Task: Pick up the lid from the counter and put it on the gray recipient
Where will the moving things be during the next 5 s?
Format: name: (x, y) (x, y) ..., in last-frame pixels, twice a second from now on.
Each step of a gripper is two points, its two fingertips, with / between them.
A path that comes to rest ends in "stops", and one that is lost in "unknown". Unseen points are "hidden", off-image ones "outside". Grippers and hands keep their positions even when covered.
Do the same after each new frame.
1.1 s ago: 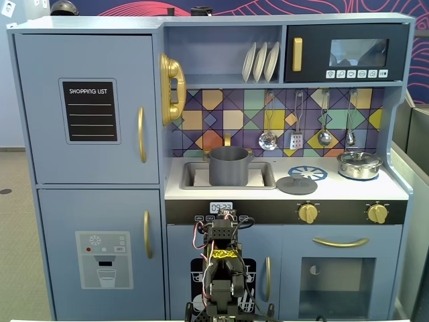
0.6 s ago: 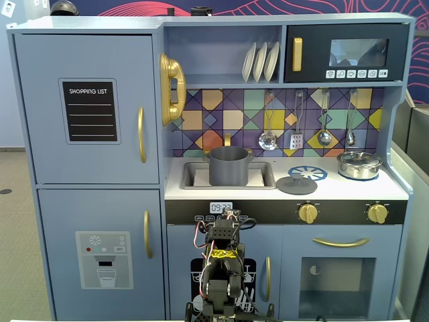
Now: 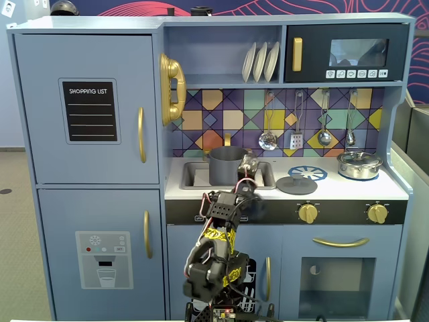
gray pot lid: (297, 184) (297, 184) (297, 184) (297, 184) (297, 184) (293, 181) (269, 166) (246, 151) (231, 144) (230, 150) (230, 151)
black robot gripper: (248, 199)/(258, 201) (265, 191)/(280, 191) (280, 184)/(299, 182) (290, 180)/(307, 180) (293, 180)/(307, 180) (289, 175)/(296, 175) (266, 160)/(273, 160) (243, 144)/(249, 144) (228, 138)/(235, 138) (226, 144)/(234, 144) (225, 145)/(237, 145)

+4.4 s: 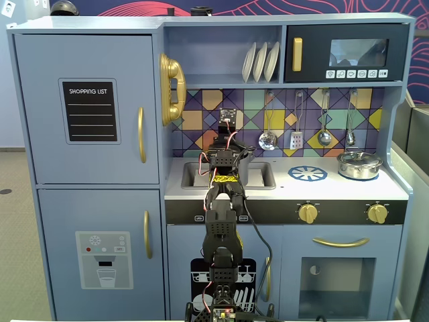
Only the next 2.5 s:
black robot gripper: (226, 144)/(233, 144) (225, 144)/(236, 144) (224, 145)/(239, 145) (219, 171)/(230, 171) (224, 226)/(230, 226) (224, 241)/(228, 241)

